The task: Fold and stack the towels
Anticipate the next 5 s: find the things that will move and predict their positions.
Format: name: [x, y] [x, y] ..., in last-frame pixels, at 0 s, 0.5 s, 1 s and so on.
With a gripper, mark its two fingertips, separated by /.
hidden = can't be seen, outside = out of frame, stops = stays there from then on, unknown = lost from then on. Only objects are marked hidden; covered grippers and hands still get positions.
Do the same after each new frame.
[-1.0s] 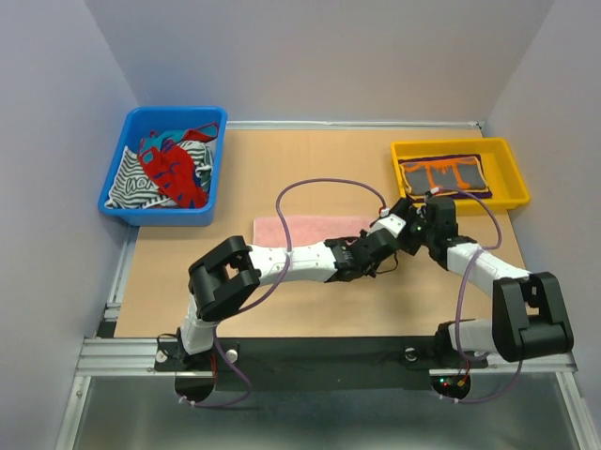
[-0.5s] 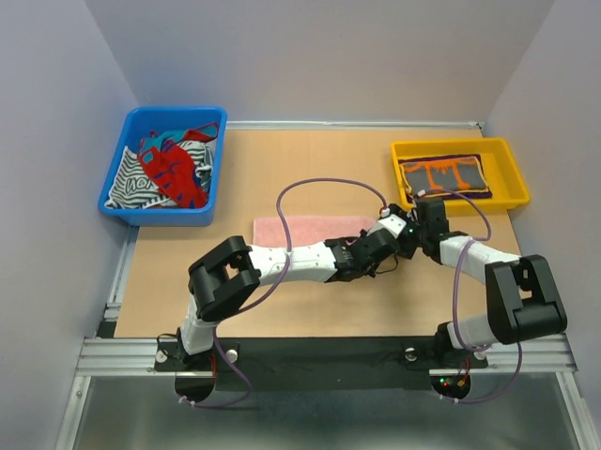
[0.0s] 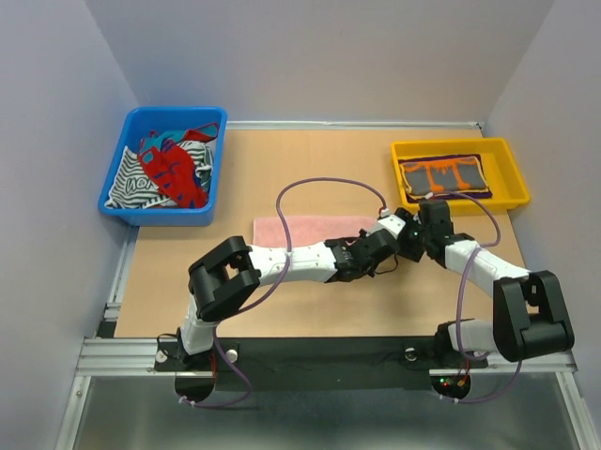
pink towel: [316, 245] [316, 245] [318, 245] [320, 245] [323, 239] [347, 213] [389, 183] [422, 164] [434, 161] [441, 162] [448, 167]
robot's left gripper: [367, 257]/[367, 257] [367, 256]/[367, 256] [370, 253]/[370, 253] [373, 253]/[373, 253] [356, 246]/[383, 262] [241, 184]/[275, 184] [217, 201]/[250, 200] [211, 206]/[244, 204] stops
robot's right gripper: [373, 238]/[392, 250] [364, 227]/[382, 241] [355, 234]/[370, 249] [357, 242]/[362, 247] [359, 232]/[361, 233] [378, 191]/[379, 191] [440, 152]/[442, 151] [468, 136]/[471, 135] [485, 135]/[487, 134] [488, 135]/[491, 134] [491, 139]/[493, 138]

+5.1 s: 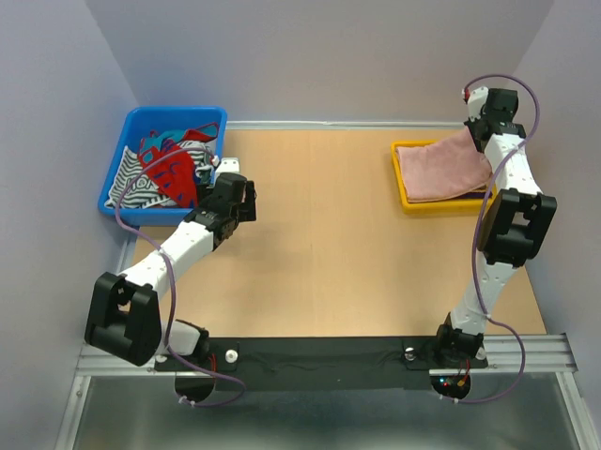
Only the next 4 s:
robot's left gripper: [211, 209]/[243, 208] [212, 211]/[244, 209] [212, 211]/[244, 210] [213, 211]/[245, 210] [212, 208]/[244, 207] [181, 193]/[216, 181] [144, 229]/[178, 211] [134, 244]/[164, 225] [133, 245]/[162, 226]
robot's right gripper: [490, 143]/[492, 142] [489, 151]/[491, 150] [485, 162]/[494, 159] [491, 165]/[517, 158] [485, 139]/[515, 143] [450, 155]/[479, 166] [427, 199]/[456, 204] [434, 208]/[468, 211] [441, 211]/[476, 215]

